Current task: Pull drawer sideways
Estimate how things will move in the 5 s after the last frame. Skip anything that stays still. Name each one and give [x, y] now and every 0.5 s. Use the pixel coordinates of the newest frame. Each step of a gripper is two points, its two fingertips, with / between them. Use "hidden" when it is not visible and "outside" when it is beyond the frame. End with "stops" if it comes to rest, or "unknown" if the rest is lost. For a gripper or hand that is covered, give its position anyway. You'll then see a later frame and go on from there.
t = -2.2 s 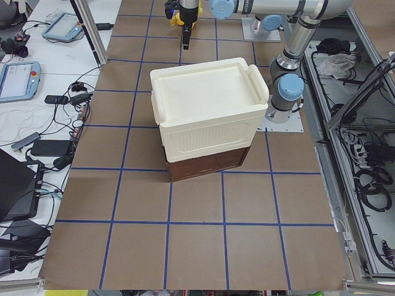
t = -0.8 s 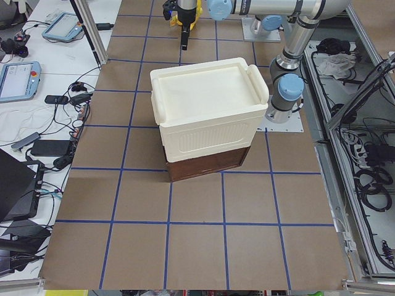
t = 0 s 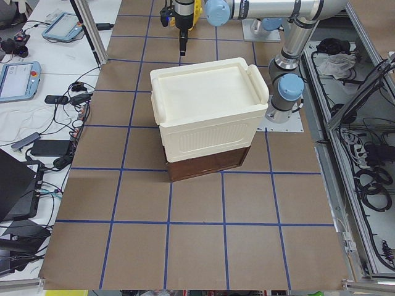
black two-finger gripper: [183, 55]/[183, 49] [182, 64]/[182, 58] [181, 74]/[181, 68] [179, 85]/[179, 78] [179, 95]/[179, 88] [181, 96]/[181, 89] [182, 97]/[182, 90] stops

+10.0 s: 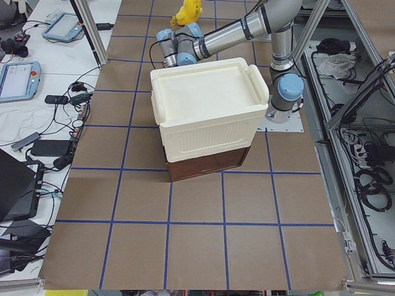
black two-finger gripper: [183, 91]/[183, 89] [183, 90]/[183, 88] [182, 89]/[182, 87] [182, 88]/[182, 86] [181, 86]/[181, 84] [181, 86]/[181, 84] [181, 85]/[181, 83] [180, 84]/[180, 82] [180, 83]/[180, 81] [180, 83]/[180, 80] [179, 81]/[179, 76]

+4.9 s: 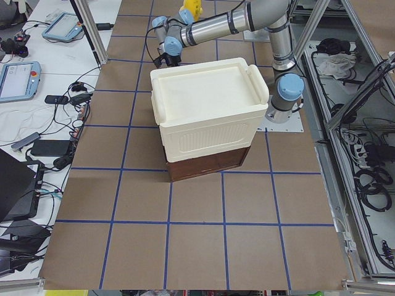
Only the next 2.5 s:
black two-finger gripper: [180, 84]/[180, 78] [177, 75]/[178, 69] [176, 65]/[177, 59] [176, 56]/[177, 50] [176, 47]/[177, 40] [178, 48]/[178, 42]

